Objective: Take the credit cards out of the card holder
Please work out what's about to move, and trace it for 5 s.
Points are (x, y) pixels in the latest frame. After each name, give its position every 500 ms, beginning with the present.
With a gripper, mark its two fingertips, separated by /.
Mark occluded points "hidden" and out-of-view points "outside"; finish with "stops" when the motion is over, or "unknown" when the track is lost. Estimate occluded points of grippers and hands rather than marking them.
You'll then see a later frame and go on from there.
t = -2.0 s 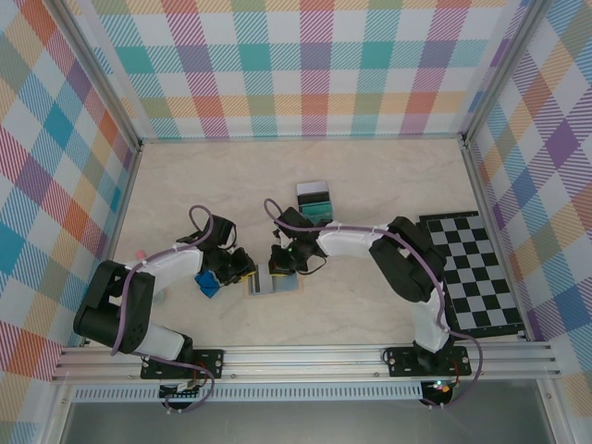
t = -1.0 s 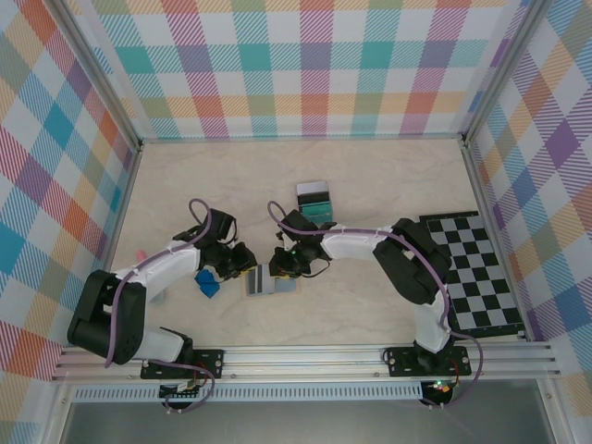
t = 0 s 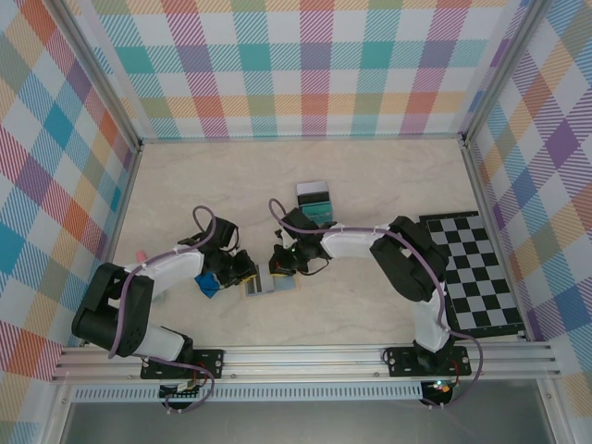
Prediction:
card holder with blue sleeves: (271, 281) (282, 265) (278, 260) stops
white card with black stripe: (264, 278) (281, 261) (283, 257) (281, 245) (280, 235) (277, 229) (281, 210) (298, 176) (304, 180) (311, 184) (312, 185)
black credit card: (257, 281) (270, 265) (267, 258) stops
robot's left gripper: (252, 276)/(255, 275) (246, 271)/(259, 263) (253, 262)/(267, 252) (267, 255)/(277, 242) (275, 242)/(279, 237) (276, 232)/(276, 232) (277, 220)/(277, 220) (301, 180)/(301, 180) (315, 174)/(315, 174) (309, 187)/(309, 187) (307, 185)/(307, 185)
robot's right gripper: (271, 273)/(271, 273) (286, 258)/(286, 258) (289, 251)/(289, 251) (288, 242)/(288, 242) (286, 230)/(286, 230) (295, 224)/(299, 229) (341, 209)/(363, 217) (368, 217)/(393, 227) (369, 222)/(394, 231) stops

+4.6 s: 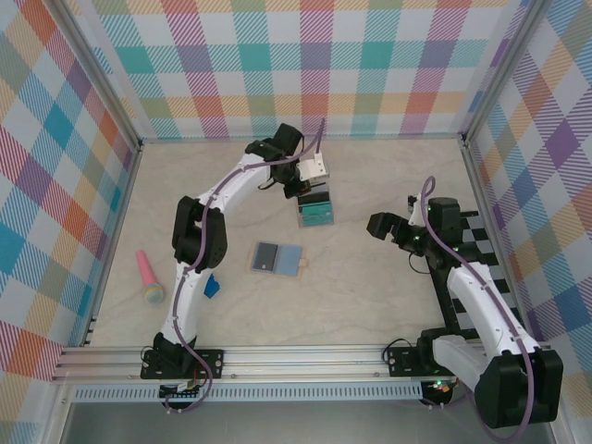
card holder with blue sleeves: (278, 259) (278, 259) (278, 259) (278, 259) (278, 259) (277, 259) (277, 259) (277, 259) (285, 265) (290, 266) (293, 266)
black credit card: (265, 256) (265, 256) (265, 256) (265, 256) (265, 256) (265, 256) (265, 256) (265, 256) (273, 263) (279, 266) (282, 266)
robot's left gripper: (307, 189)/(307, 189) (307, 183)/(307, 183) (307, 186)/(307, 186) (307, 181)/(308, 187) (307, 170)/(311, 180) (266, 164)/(286, 174) (212, 218)/(243, 213) (185, 245)/(215, 230) (182, 249)/(211, 232) (203, 254)/(229, 238) (224, 254)/(239, 243)
robot's right gripper: (369, 223)/(392, 232) (368, 223)/(391, 232) (368, 223)/(391, 234) (367, 224)/(389, 234) (367, 224)/(389, 235) (340, 236)/(362, 242) (278, 255)/(299, 253) (262, 259)/(284, 252) (272, 266)/(292, 253) (276, 261)/(297, 253) (282, 269)/(301, 265)

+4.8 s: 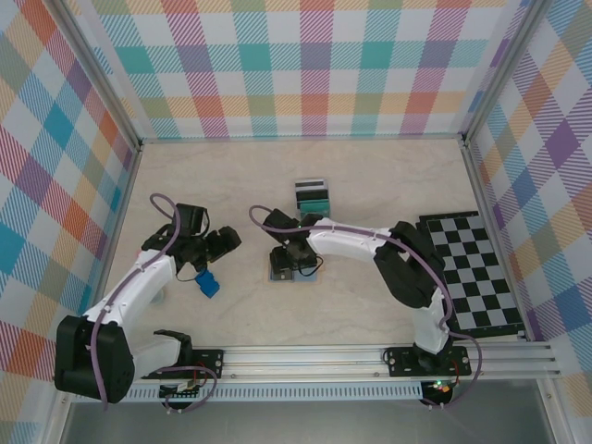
robot's left gripper: (213, 256)/(235, 242) (239, 259)/(248, 252) (263, 270)/(268, 267) (269, 276)/(273, 273) (269, 276)/(273, 273) (270, 274)/(274, 271) (272, 275)/(277, 272) (274, 276)/(278, 273) (276, 277)/(280, 275) (278, 273)/(282, 271) (274, 268)/(274, 268)
robot's right gripper: (280, 268)/(300, 264) (284, 269)/(301, 265) (284, 269)/(298, 267) (285, 268)/(298, 267) (286, 268)/(297, 267) (286, 268)/(297, 267) (286, 268)/(297, 267) (287, 268)/(296, 268) (287, 268)/(296, 268) (287, 267)/(295, 268) (290, 255)/(305, 256)

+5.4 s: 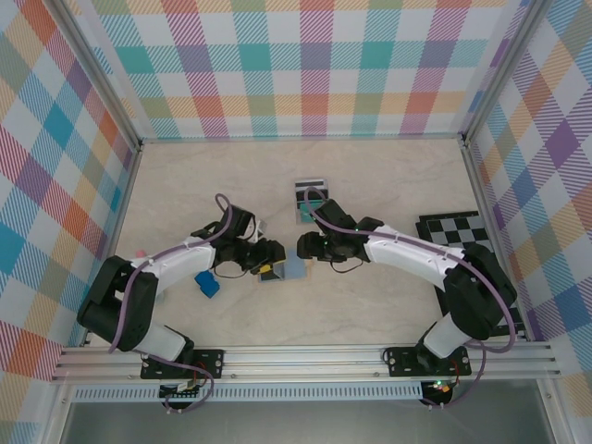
black credit card: (279, 263) (290, 263) (290, 263) (290, 263) (289, 264) (285, 262) (278, 258) (267, 252) (275, 227) (304, 187) (314, 182)
robot's left gripper: (275, 266)/(286, 260) (288, 261)/(300, 253) (276, 260)/(282, 255) (277, 266)/(281, 262) (279, 266)/(283, 263) (280, 264)/(281, 262) (272, 261)/(272, 261) (261, 252)/(261, 252) (265, 230)/(265, 230) (299, 184)/(299, 184) (311, 179)/(311, 179)
robot's right gripper: (302, 250)/(321, 252) (312, 246)/(330, 248) (297, 256)/(303, 256) (295, 262)/(301, 263) (292, 264)/(297, 265) (292, 263)/(298, 264) (293, 263)/(299, 263) (296, 232)/(316, 233) (330, 227)/(361, 230) (339, 231)/(368, 235) (345, 233)/(374, 238)

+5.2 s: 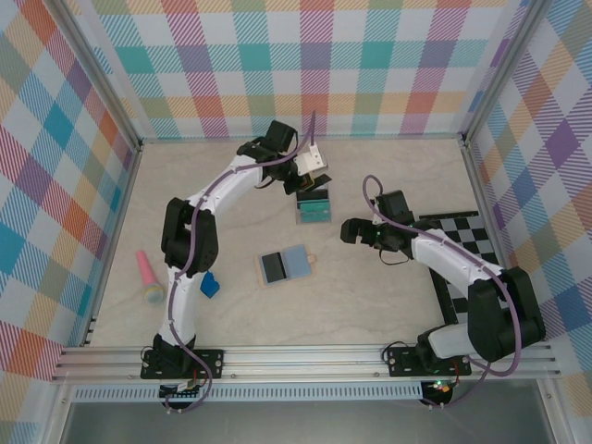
robot's left gripper: (312, 182)/(312, 182) (309, 188)/(309, 188) (306, 185)/(307, 188) (300, 177)/(304, 182) (260, 212)/(276, 217) (234, 240)/(260, 232) (246, 264)/(262, 255) (259, 266)/(266, 261) (262, 269)/(265, 267) stops
robot's right gripper: (346, 233)/(374, 238) (346, 235)/(374, 240) (345, 235)/(374, 240) (344, 236)/(370, 240) (306, 246)/(329, 246) (281, 259)/(290, 260) (279, 261)/(284, 262) stops

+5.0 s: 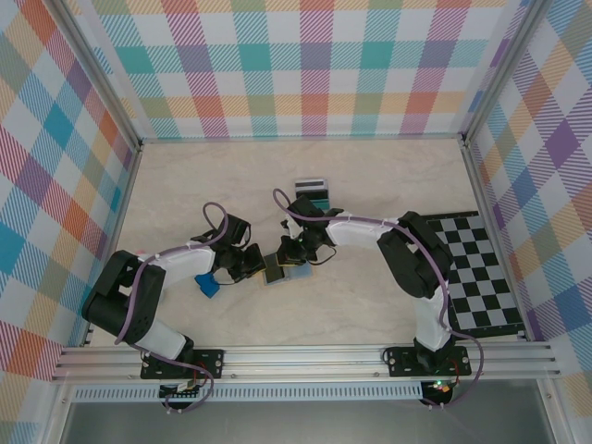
robot's left gripper: (262, 268)/(262, 268) (262, 268)/(262, 268) (262, 268)/(262, 268) (263, 267)/(263, 267) (267, 267)/(267, 267) (267, 266)/(267, 266) (267, 266)/(267, 266) (267, 266)/(267, 266) (265, 266)/(265, 266) (271, 261)/(272, 261) (272, 266)/(272, 266)
robot's right gripper: (279, 264)/(281, 264) (280, 265)/(281, 265) (283, 264)/(285, 265) (284, 266)/(285, 266) (283, 267)/(285, 268) (283, 268)/(286, 269) (286, 269)/(288, 270) (286, 269)/(286, 269) (293, 267)/(293, 267) (292, 267)/(292, 267) (285, 265)/(288, 266)

